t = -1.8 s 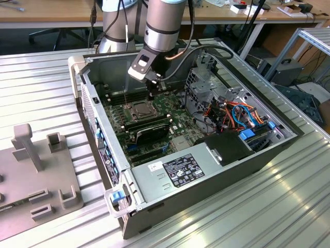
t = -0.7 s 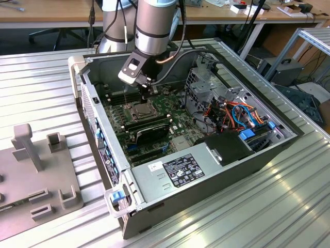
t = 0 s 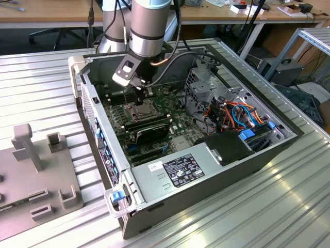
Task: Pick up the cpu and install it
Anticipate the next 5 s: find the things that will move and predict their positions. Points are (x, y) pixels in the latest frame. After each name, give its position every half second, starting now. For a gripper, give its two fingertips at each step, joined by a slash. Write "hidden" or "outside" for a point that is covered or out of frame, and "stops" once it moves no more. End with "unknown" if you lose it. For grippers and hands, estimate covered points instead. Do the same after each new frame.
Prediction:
gripper: (140, 103)/(140, 103) (136, 106)/(136, 106) (135, 108)/(134, 108) (134, 108)/(134, 108) (134, 109)/(134, 109) stops

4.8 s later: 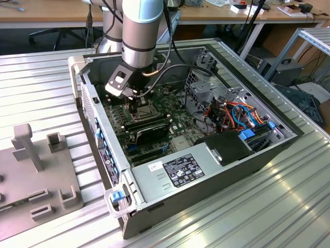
thin metal socket lever: (125, 98) (125, 98) (125, 98) (125, 98) (127, 98) (130, 98) (132, 99) stops
gripper: (133, 111)/(133, 111) (133, 110)/(133, 110) (134, 107)/(134, 106) (134, 105)/(134, 105) (134, 105)/(134, 105) (138, 105)/(138, 104) (143, 103)/(143, 103) stops

